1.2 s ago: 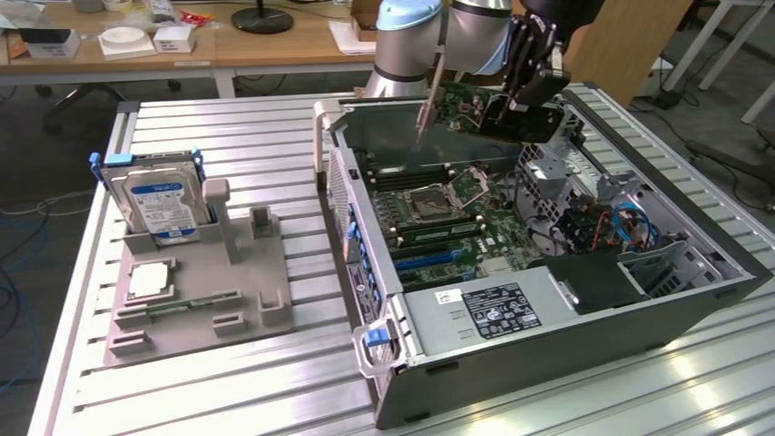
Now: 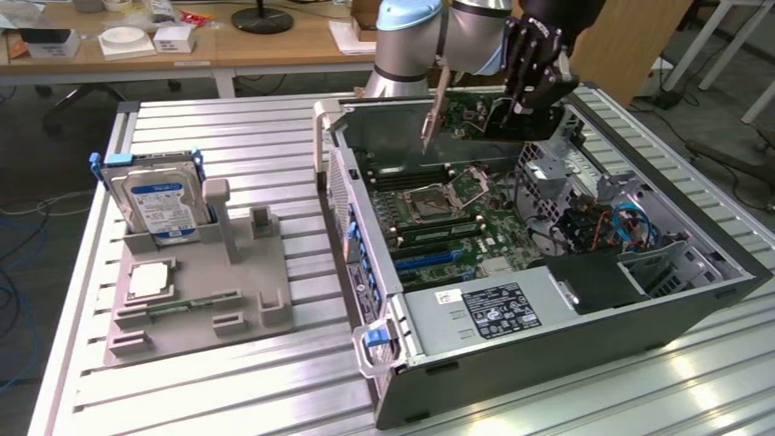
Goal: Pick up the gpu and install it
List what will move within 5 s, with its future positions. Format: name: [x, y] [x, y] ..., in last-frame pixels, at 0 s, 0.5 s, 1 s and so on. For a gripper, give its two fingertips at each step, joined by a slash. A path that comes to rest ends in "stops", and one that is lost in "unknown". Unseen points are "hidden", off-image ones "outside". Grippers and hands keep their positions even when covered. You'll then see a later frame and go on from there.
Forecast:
graphics card: [494, 116] [493, 118] [491, 120] [490, 121] [488, 123] [488, 125] [487, 127] [484, 129] [479, 131] stops
gripper: [504, 118]/[509, 127] [503, 120]/[509, 129] [504, 121]/[510, 130] [502, 122]/[509, 131] [497, 124]/[504, 133] [494, 125]/[501, 134] [495, 125]/[502, 134] [494, 127]/[500, 136] [489, 130]/[495, 139] stops

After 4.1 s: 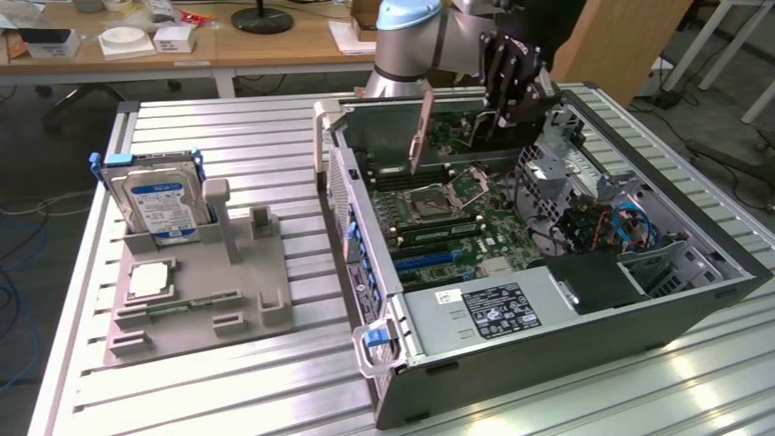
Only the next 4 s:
graphics card: [478, 132] [476, 134] [474, 136] [473, 139] [472, 146] [469, 152] [465, 156] [461, 159] [460, 161]
gripper: [488, 130]/[494, 140] [486, 132]/[492, 141] [485, 134]/[491, 143] [484, 138]/[490, 147] [482, 144]/[488, 153] [480, 149]/[485, 158] [474, 153]/[479, 162] [470, 155]/[475, 165] [469, 157]/[474, 166]

